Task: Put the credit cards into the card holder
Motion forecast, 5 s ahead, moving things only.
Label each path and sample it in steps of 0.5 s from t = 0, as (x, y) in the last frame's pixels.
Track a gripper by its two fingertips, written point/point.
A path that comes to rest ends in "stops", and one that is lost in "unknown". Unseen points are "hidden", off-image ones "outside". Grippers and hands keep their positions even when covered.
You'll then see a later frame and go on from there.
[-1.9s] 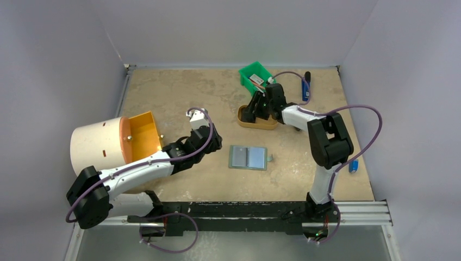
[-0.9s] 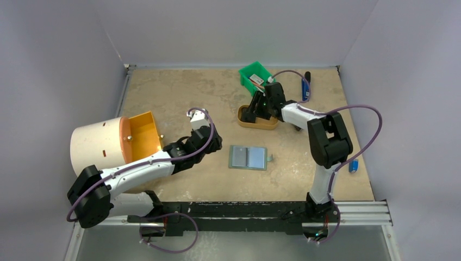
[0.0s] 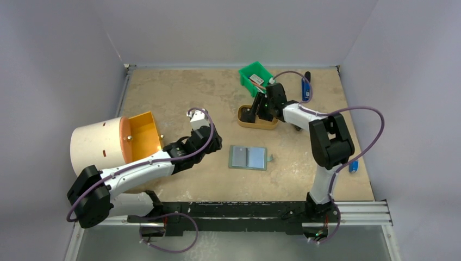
black credit card: (252, 115) (252, 115) (251, 115) (251, 115) (251, 115) (251, 115) (251, 115) (251, 115) (255, 108) (259, 100) (257, 111)
robot's right gripper: (249, 113)/(259, 117) (245, 115)/(254, 118) (243, 115)/(252, 118) (246, 117)/(255, 120) (249, 117)/(256, 119) (251, 117)/(257, 119) (254, 118)/(257, 119) (255, 116)/(256, 116) (260, 113)/(260, 113) (264, 99)/(264, 99) (269, 106)/(269, 106)

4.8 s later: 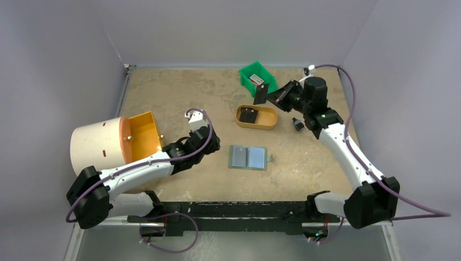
black credit card: (261, 94) (252, 135) (249, 141) (247, 144) (248, 141) (251, 159) (254, 155) (253, 158) stops
robot's left gripper: (212, 141)/(219, 139) (216, 136)/(225, 134) (215, 140)/(228, 138) (216, 142)/(227, 140) (220, 145)/(229, 143) (219, 150)/(227, 149) stops
robot's right gripper: (266, 96)/(266, 96) (258, 136)/(258, 136) (257, 151)/(257, 151) (252, 145)/(252, 145) (253, 144)/(253, 144) (255, 159)/(255, 159) (258, 156)/(258, 156) (257, 158)/(257, 158) stops

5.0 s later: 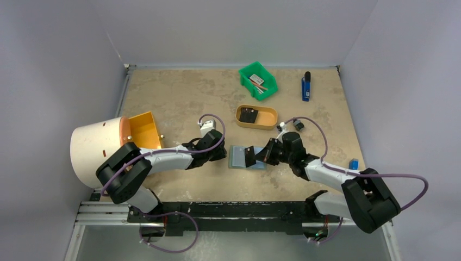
black credit card: (250, 156) (249, 156) (249, 156) (249, 156) (249, 156) (247, 156) (245, 156) (243, 156) (242, 156) stops
robot's right gripper: (254, 157)/(254, 157) (254, 157)/(254, 157) (253, 157)/(253, 157) (252, 157)/(252, 157) (249, 156)/(255, 159) (245, 157)/(251, 160) (243, 154)/(250, 156) (244, 151)/(251, 153) (243, 152)/(250, 154) (239, 153)/(246, 155) (237, 152)/(243, 154)

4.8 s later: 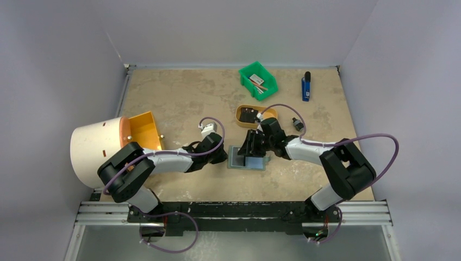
robot's left gripper: (226, 156)/(227, 155) (224, 155)/(224, 155) (227, 143)/(230, 143) (226, 145)/(229, 145) (215, 143)/(219, 142) (212, 144)/(216, 144) stops
robot's right gripper: (238, 153)/(245, 154) (239, 150)/(246, 152) (258, 158)/(263, 160) (261, 146)/(267, 148) (258, 110)/(265, 114) (254, 110)/(262, 115) (251, 113)/(256, 115) (251, 116)/(256, 118) (252, 117)/(255, 118) (254, 117)/(255, 118) (258, 115)/(258, 115)

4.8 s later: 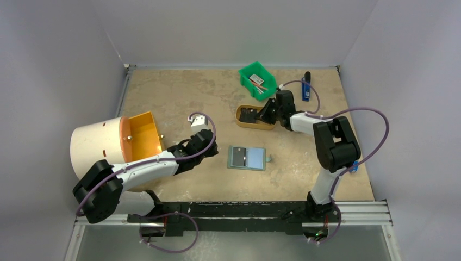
black credit card: (252, 116) (255, 114) (257, 124) (260, 137) (263, 158) (265, 161) (265, 161) (262, 159) (260, 157) (255, 157) (251, 157)
robot's left gripper: (213, 146)/(216, 145) (213, 145)/(216, 145) (213, 144)/(216, 143) (212, 143)/(217, 142) (220, 145)/(227, 144) (222, 147)/(228, 146) (222, 148)/(229, 147) (223, 149)/(229, 148) (232, 143)/(238, 142) (236, 149)/(242, 148) (237, 149)/(243, 148)
robot's right gripper: (256, 117)/(256, 117) (259, 114)/(259, 114) (263, 103)/(263, 103) (261, 121)/(261, 121) (266, 156)/(266, 156) (269, 159)/(269, 159) (269, 161)/(269, 161) (266, 157)/(266, 157) (263, 155)/(263, 155) (258, 155)/(258, 155) (254, 155)/(254, 155)

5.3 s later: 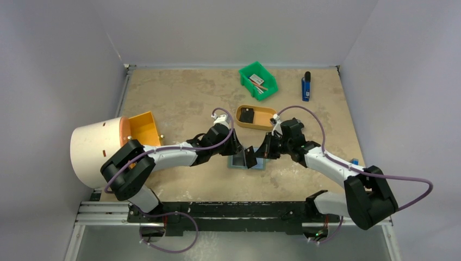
robot's left gripper: (237, 149)/(242, 148) (227, 138)/(233, 137) (228, 144)/(232, 144) (226, 144)/(230, 144) (226, 145)/(229, 144) (226, 145)/(229, 144) (223, 150)/(225, 149) (220, 153)/(222, 153) stops

